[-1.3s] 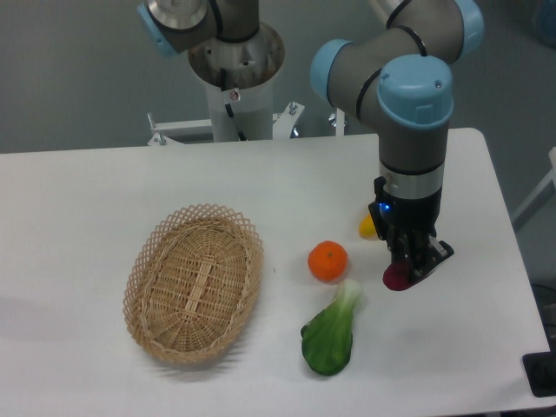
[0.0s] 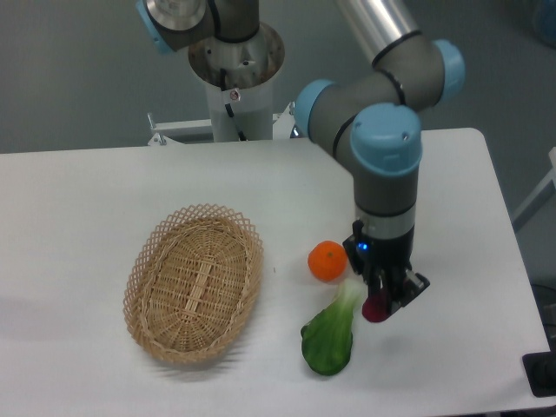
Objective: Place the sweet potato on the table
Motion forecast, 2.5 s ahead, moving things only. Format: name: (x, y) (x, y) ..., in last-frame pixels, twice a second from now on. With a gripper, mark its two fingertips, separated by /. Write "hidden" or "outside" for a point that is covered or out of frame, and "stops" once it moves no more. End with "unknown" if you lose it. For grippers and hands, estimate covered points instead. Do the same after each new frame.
purple sweet potato: (387, 299) (402, 299) (404, 283) (402, 270) (396, 283) (395, 284)
gripper: (393, 309)/(376, 297) (400, 318)/(385, 306) (412, 285)/(401, 272) (403, 280)/(392, 266) (414, 287)/(385, 254) (423, 285)/(386, 257)

